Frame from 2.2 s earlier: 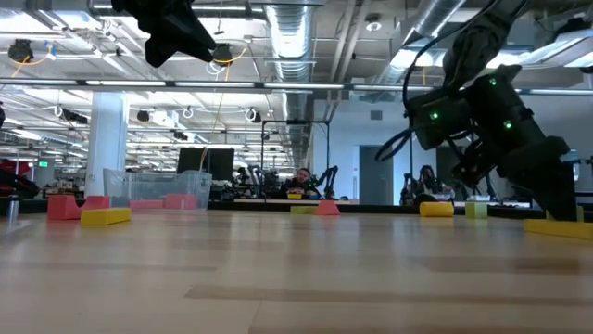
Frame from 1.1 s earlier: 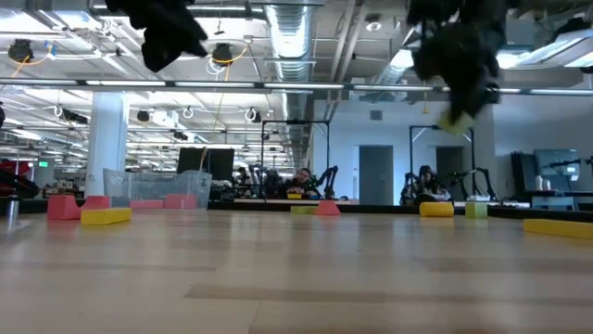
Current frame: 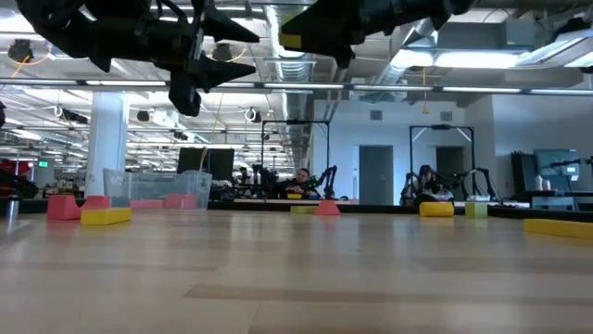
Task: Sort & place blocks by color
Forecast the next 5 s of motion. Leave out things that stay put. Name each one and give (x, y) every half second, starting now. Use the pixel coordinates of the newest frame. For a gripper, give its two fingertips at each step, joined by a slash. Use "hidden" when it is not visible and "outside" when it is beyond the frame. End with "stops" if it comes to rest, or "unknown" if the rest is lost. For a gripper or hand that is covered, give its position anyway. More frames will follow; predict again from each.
green block: (296, 32) (289, 32) (289, 33) (289, 33) (289, 33) (274, 38) (138, 33) hidden hidden hidden hidden
robot's left gripper: (256, 68)/(260, 42) (275, 57)/(278, 18) (298, 48)/(301, 6) (297, 50)/(300, 19) (298, 42)/(299, 27) (285, 46)/(287, 31) (162, 54)/(168, 35) outside outside outside (63, 89)/(55, 66)
robot's right gripper: (285, 32)/(287, 45) (277, 36)/(279, 47) (279, 42)/(281, 54) (280, 43)/(282, 55) (280, 37)/(282, 54) (316, 30)/(316, 54) (339, 31)/(339, 52) (324, 78)/(328, 94) (320, 69)/(323, 87) (322, 70)/(325, 88) (331, 80)/(333, 98)

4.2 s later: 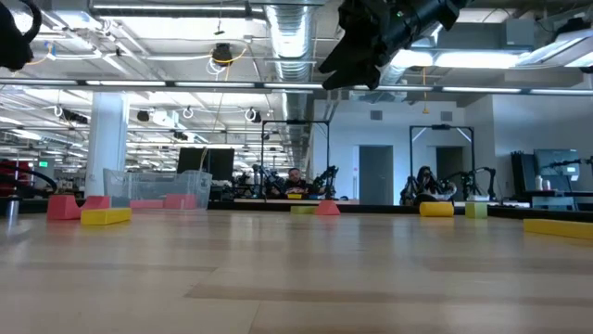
red arch block: (79, 207) (79, 207) (79, 207) (79, 207) (79, 207) (79, 207) (79, 207) (80, 206) (160, 141) (171, 142) (148, 189)
robot's left gripper: outside outside (105, 113)/(115, 104) (92, 149)/(108, 150) (93, 182)/(109, 182) (92, 191)/(109, 191) (80, 211)/(96, 216) (87, 213)/(95, 215) (179, 141)/(187, 138) (175, 138)/(183, 137) (150, 165)/(164, 168)
robot's right gripper: (321, 70)/(324, 88) (322, 70)/(325, 88) (337, 86)/(339, 104) (347, 90)/(350, 109) (347, 88)/(350, 107) (346, 87)/(349, 107) (347, 87)/(350, 107) (347, 88)/(350, 107) (346, 87)/(350, 107) (341, 83)/(346, 104) (340, 82)/(346, 104)

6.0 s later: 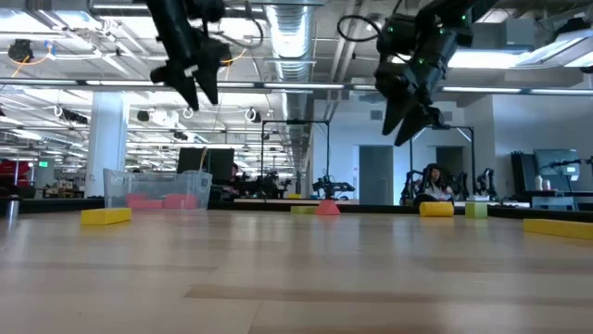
robot's left gripper: (197, 110)/(213, 106) (212, 71)/(225, 52) (214, 81)/(227, 61) (214, 81)/(228, 60) (214, 81)/(227, 62) (212, 83)/(225, 64) (212, 82)/(225, 63) (212, 83)/(225, 64) (207, 89)/(220, 71) (211, 88)/(224, 69) (212, 87)/(224, 68)
robot's right gripper: (383, 134)/(395, 145) (418, 154)/(437, 159) (452, 187)/(472, 188) (457, 194)/(477, 193) (430, 189)/(450, 189) (420, 193)/(447, 196) (418, 195)/(452, 197) (415, 183)/(449, 186) (405, 174)/(447, 182) (412, 186)/(446, 202) (421, 203)/(449, 219)

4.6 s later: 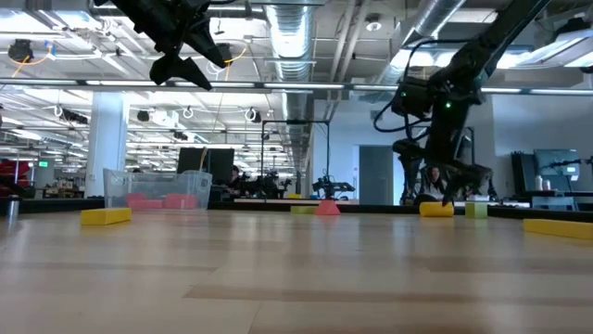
robot's left gripper: (211, 88)/(224, 69) (212, 87)/(224, 69) (212, 87)/(223, 69) (212, 87)/(223, 69) (209, 89)/(220, 70) (218, 80)/(228, 60) (221, 78)/(231, 57) (226, 73)/(236, 52) (225, 73)/(236, 51) (228, 70)/(238, 46) (216, 81)/(227, 58)
robot's right gripper: (411, 189)/(443, 205) (421, 203)/(449, 219) (430, 207)/(448, 217) (429, 210)/(439, 214) (407, 165)/(423, 171) (565, 86)/(591, 99) outside outside outside (566, 158)/outside (538, 208)/(570, 208)

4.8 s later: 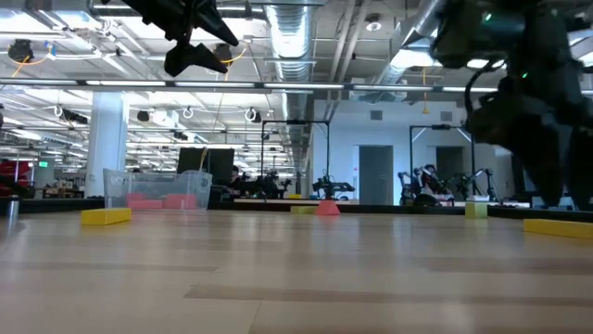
yellow rectangular block: (106, 216) (106, 216) (105, 216) (104, 216) (104, 216) (140, 183) (186, 133) (253, 41) hidden hidden hidden
robot's left gripper: (227, 71)/(237, 47) (130, 113)/(155, 99) (98, 144)/(129, 143) (98, 193)/(131, 200) (85, 220)/(128, 218) (105, 216)/(114, 216) (185, 140)/(194, 134) (267, 24)/(270, 12) outside outside outside
robot's right gripper: (556, 204)/(590, 203) (496, 178)/(527, 184) (461, 168)/(487, 177) (462, 168)/(481, 178) (471, 171)/(487, 179) (467, 171)/(484, 179) (412, 123)/(429, 142) outside/(324, 29) outside outside outside

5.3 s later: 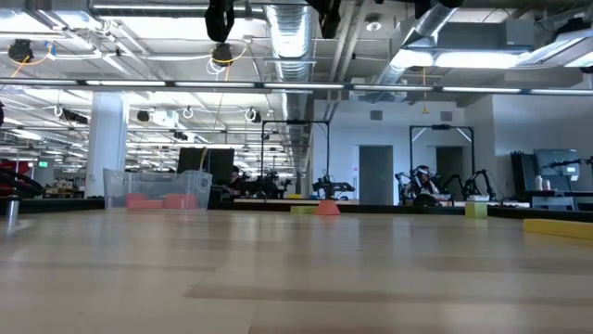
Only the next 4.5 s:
robot's left gripper: outside outside outside (238, 63)/(247, 39) (243, 83)/(252, 64) (254, 86)/(262, 66) (252, 88)/(261, 67) (269, 125)/(280, 105) (305, 171)/(322, 167) (315, 196)/(331, 199)

